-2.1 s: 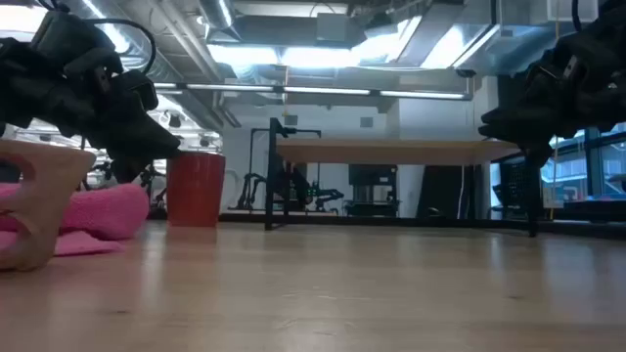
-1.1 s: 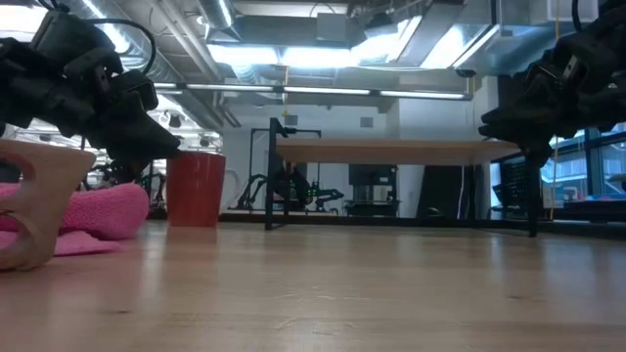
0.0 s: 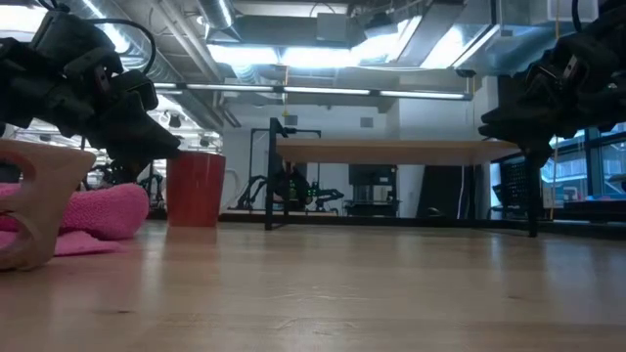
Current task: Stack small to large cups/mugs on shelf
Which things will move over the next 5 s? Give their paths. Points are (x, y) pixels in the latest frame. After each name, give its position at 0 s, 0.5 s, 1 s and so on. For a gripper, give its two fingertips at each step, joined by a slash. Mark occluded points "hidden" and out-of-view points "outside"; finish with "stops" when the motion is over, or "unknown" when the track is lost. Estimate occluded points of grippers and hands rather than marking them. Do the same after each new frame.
robot's left gripper: (179, 154)/(178, 148) (179, 154)/(178, 148) (185, 144)/(184, 136) (205, 85)/(203, 76) (228, 8)/outside (201, 85)/(205, 83) (180, 142)/(192, 141) (183, 152)/(192, 151) (177, 170)/(185, 169) (176, 165)/(185, 165) (176, 165)/(183, 165)

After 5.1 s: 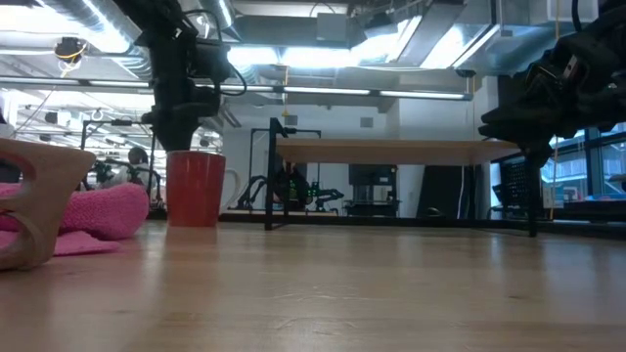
red mug with white handle: (198, 189) (188, 188) (187, 188) (188, 188) (188, 188) (183, 187) (178, 187) (184, 186) stops
robot's left gripper: (177, 165)/(182, 165) (182, 165)/(182, 165) (189, 164)/(188, 164) (187, 160)/(190, 160) (150, 152)/(160, 152) (156, 152)/(167, 152) (147, 176)/(159, 175) (168, 174)/(169, 174) (188, 170)/(188, 170) (191, 169)/(191, 169) (205, 165)/(204, 165)

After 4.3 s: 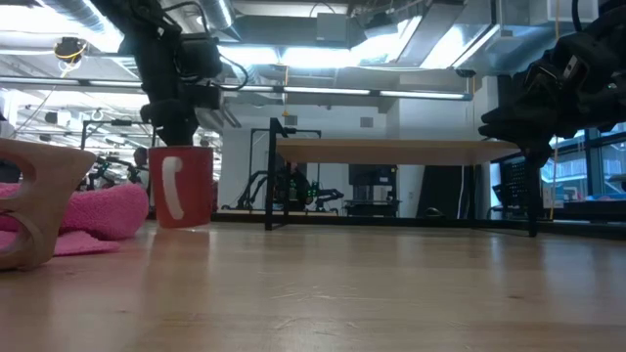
robot's left gripper: (191, 169)/(190, 169) (193, 169)/(192, 169) (205, 165)/(204, 165) (202, 144)/(204, 144) (157, 148)/(166, 147) (163, 146)/(174, 145) (152, 154)/(163, 153) (157, 159)/(167, 158) (157, 166)/(165, 167) (168, 166)/(169, 166) (168, 166)/(168, 166)

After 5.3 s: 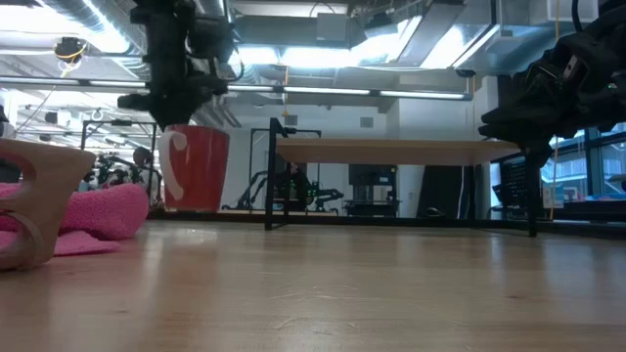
red mug with white handle: (194, 167) (206, 105) (252, 76) (293, 59) (316, 87) (317, 94) (314, 96) (317, 98) (320, 102) stops
robot's left gripper: (177, 147)/(177, 147) (194, 91)/(194, 90) (228, 41)/(228, 41) (274, 55)/(275, 55) (296, 82)/(297, 81) (295, 86)/(295, 86) (294, 86)/(294, 86) (295, 86)/(295, 86) (304, 95)/(304, 95) stops
robot's right gripper: (480, 121)/(477, 131) (480, 121)/(477, 131) (480, 121)/(477, 131) (480, 121)/(477, 131) (480, 121)/(477, 131) (480, 121)/(477, 131) (474, 96)/(471, 108) outside/(472, 8) (410, 33)/(411, 43) (382, 77)/(385, 86) (378, 81)/(382, 89)

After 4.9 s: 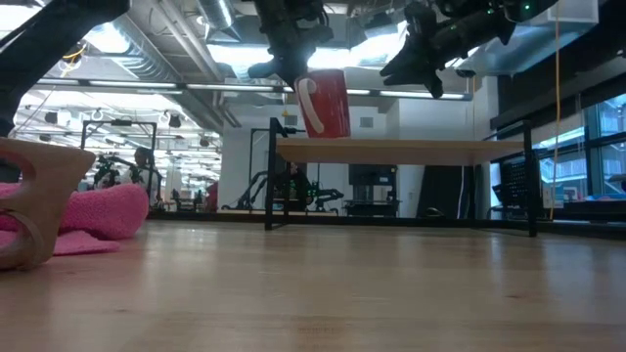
robot's left gripper: (304, 96)/(304, 96) (304, 96)/(304, 96) (304, 96)/(304, 96) (304, 96)/(305, 95) (305, 95)/(306, 94) (308, 93)/(311, 92) (307, 94)/(310, 92) (302, 97)/(306, 95) (298, 97)/(304, 94) (288, 83)/(293, 80) (273, 98)/(278, 96)
robot's right gripper: (380, 76)/(383, 83) (369, 104)/(372, 110) (368, 109)/(368, 109) (356, 108)/(356, 109) stops

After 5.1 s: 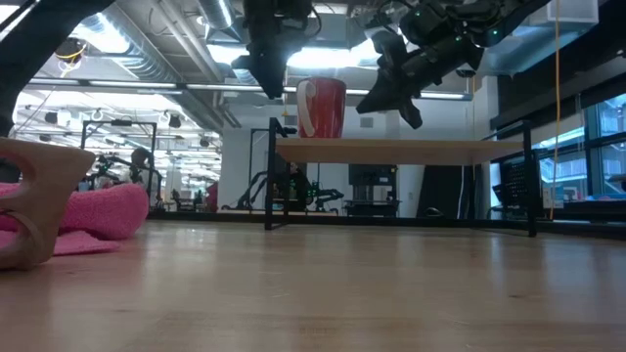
robot's left gripper: (272, 99)/(277, 97) (290, 94)/(294, 93) (294, 91)/(297, 90) stops

